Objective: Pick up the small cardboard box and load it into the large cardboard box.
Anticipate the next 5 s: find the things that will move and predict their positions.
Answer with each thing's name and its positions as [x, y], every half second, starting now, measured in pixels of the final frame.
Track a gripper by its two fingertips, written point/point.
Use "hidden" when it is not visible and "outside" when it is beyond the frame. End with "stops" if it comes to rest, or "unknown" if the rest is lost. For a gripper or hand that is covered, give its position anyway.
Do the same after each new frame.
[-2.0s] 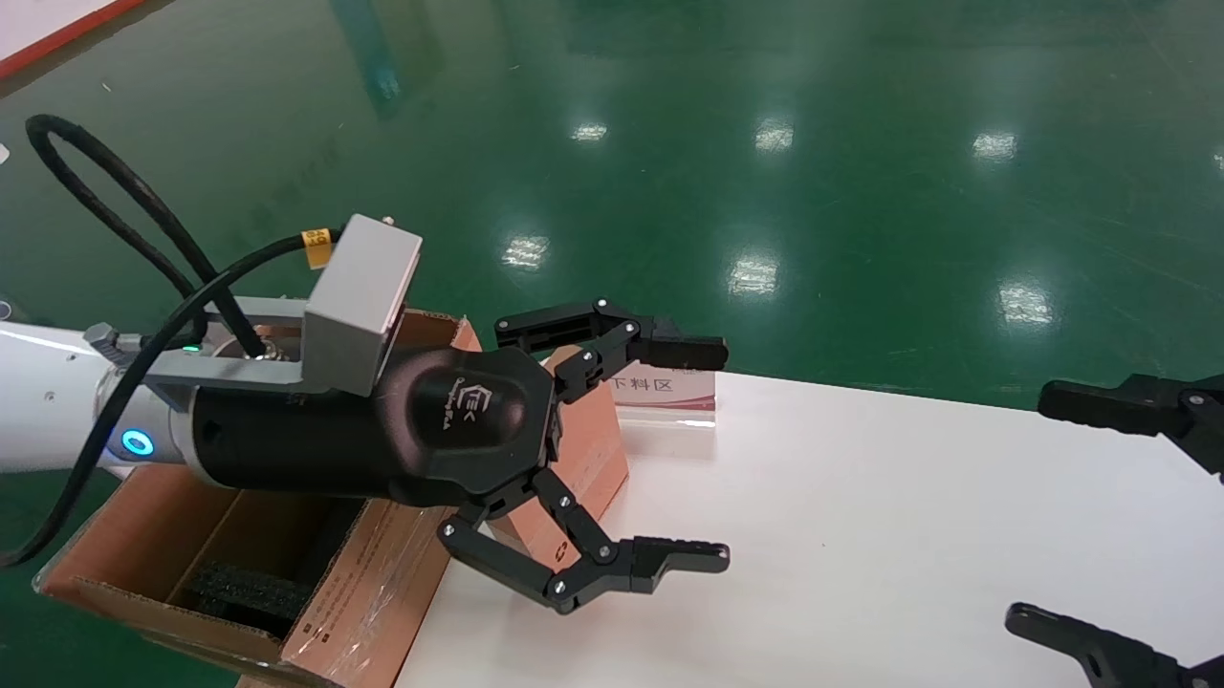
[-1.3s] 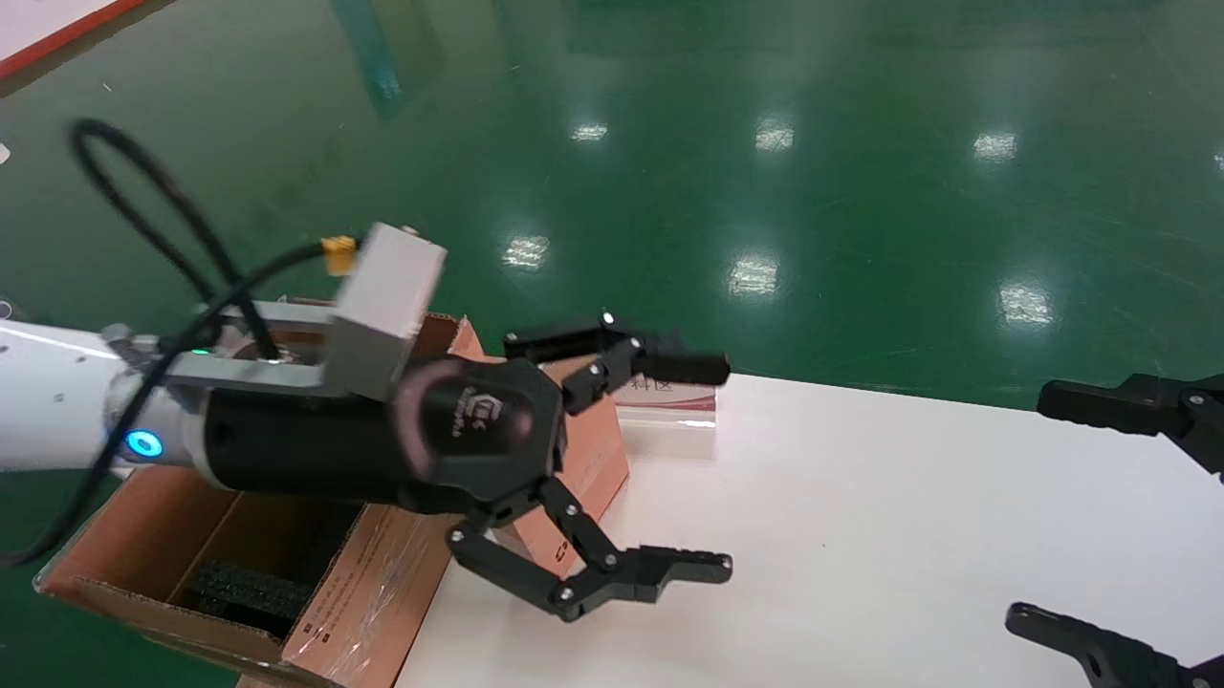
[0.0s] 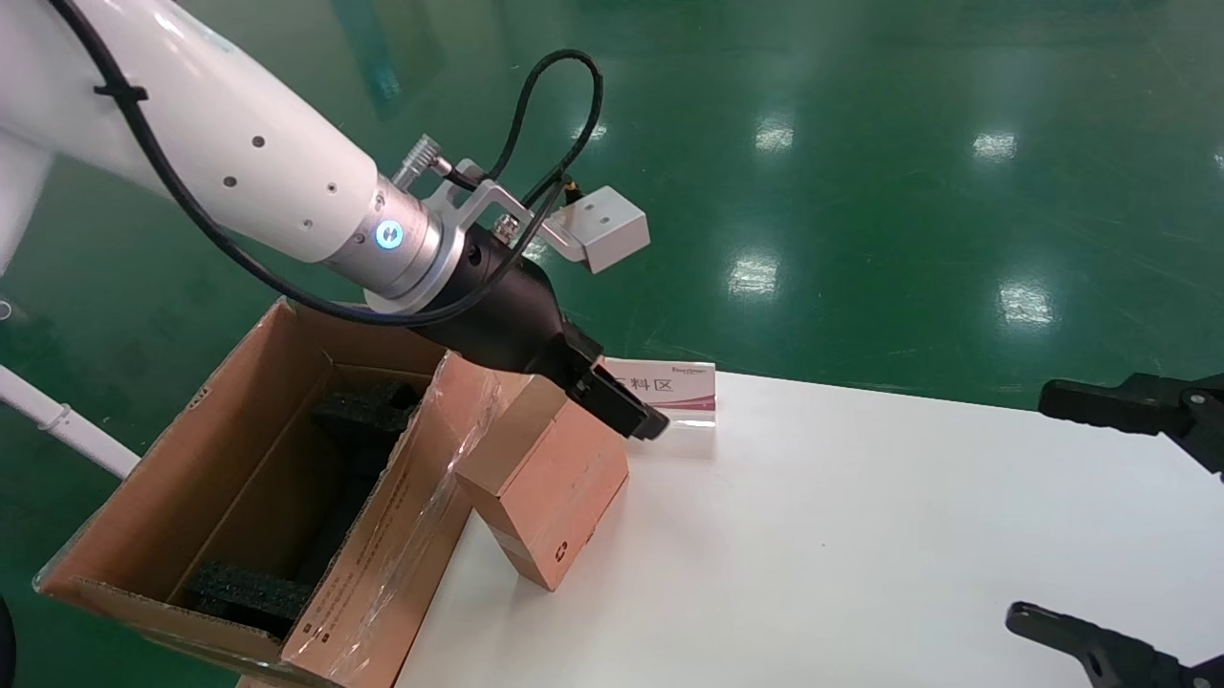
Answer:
small cardboard box: [545, 464] [545, 464] [545, 464] [545, 464] [545, 464] [545, 464] [545, 464] [549, 464] [549, 463] [511, 355] [402, 329]
robot's left gripper: [680, 418]/[631, 349] [640, 410]/[588, 347] [622, 427]/[571, 365] [610, 441]/[559, 381] [600, 463]/[550, 402] [597, 467]/[548, 407] [596, 463]/[553, 410] [590, 454]/[564, 422] [587, 445]/[569, 423] [542, 326]/[523, 307] [428, 184]/[404, 169]
robot's right gripper: outside outside outside outside outside outside outside outside/[1221, 551] [1188, 649]/[1195, 588] [1190, 656]/[1198, 582] outside

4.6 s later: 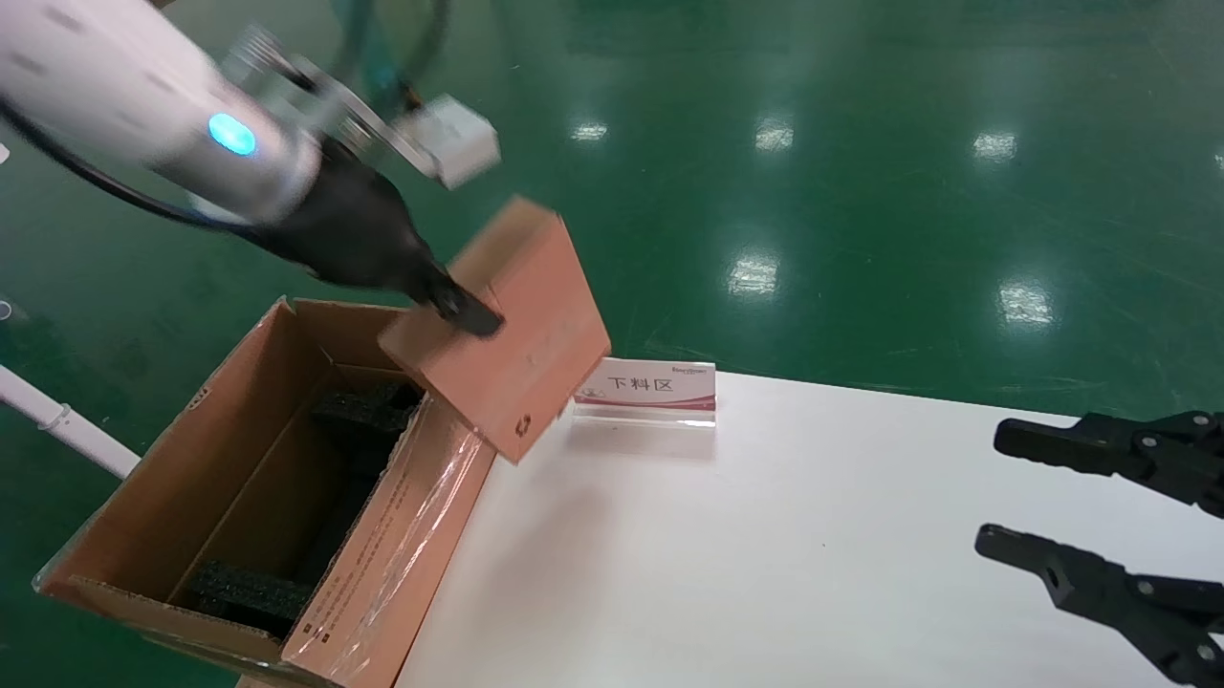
small cardboard box: [501, 329] [377, 329] [252, 329] [220, 424] [246, 434] [238, 450] [215, 446] [203, 443] [207, 447] [214, 454] [215, 460]
robot's left gripper: [524, 286]/[504, 268] [396, 178]/[371, 163] [272, 235]/[248, 219] [256, 365]/[234, 351] [279, 397]/[257, 385] [275, 413]/[252, 402] [251, 409]/[227, 398] [247, 409]/[223, 397] [249, 412]/[225, 400] [256, 423]/[234, 412] [262, 437]/[240, 426]
robot's right gripper: [1191, 666]/[1202, 576] outside outside outside stops

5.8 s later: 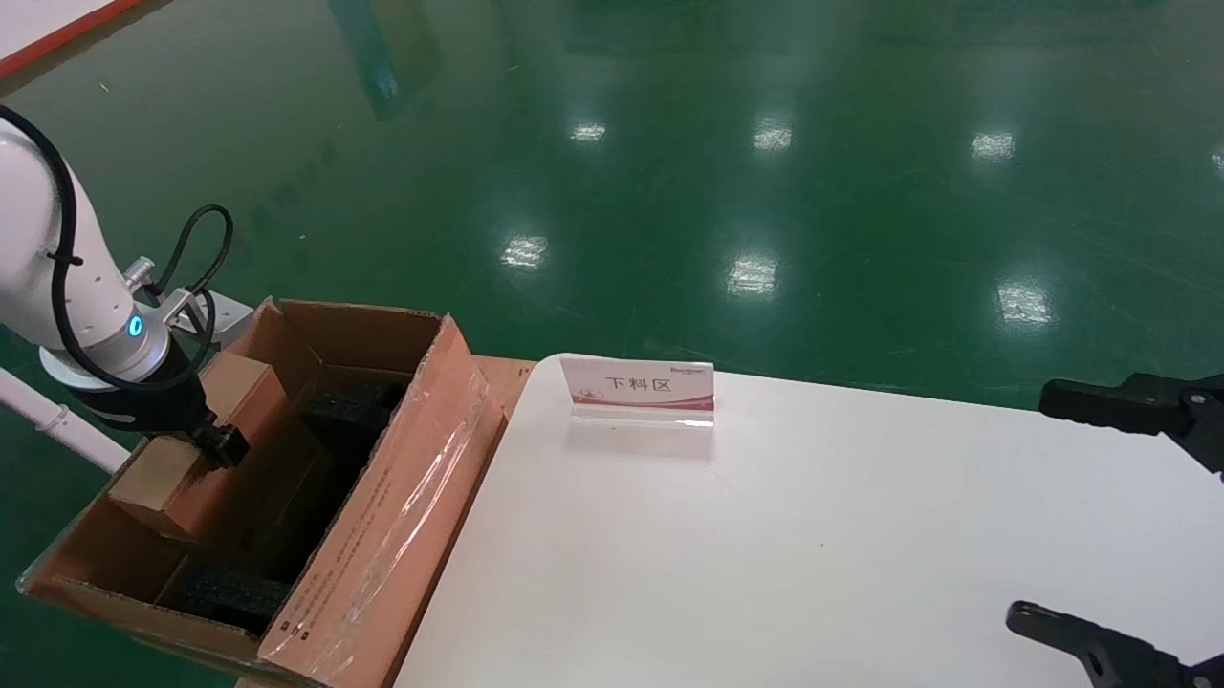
small cardboard box: [208, 468] [269, 501] [298, 522] stops
robot's left gripper: [250, 447]/[227, 435] [253, 450]/[218, 431] [300, 420]/[245, 388] [401, 332]/[341, 292] [447, 299]/[391, 252] [556, 367]/[515, 303] [667, 456]/[641, 366] [739, 529]/[729, 399] [724, 554]/[725, 378] [698, 545]/[699, 359] [702, 549]/[703, 362]

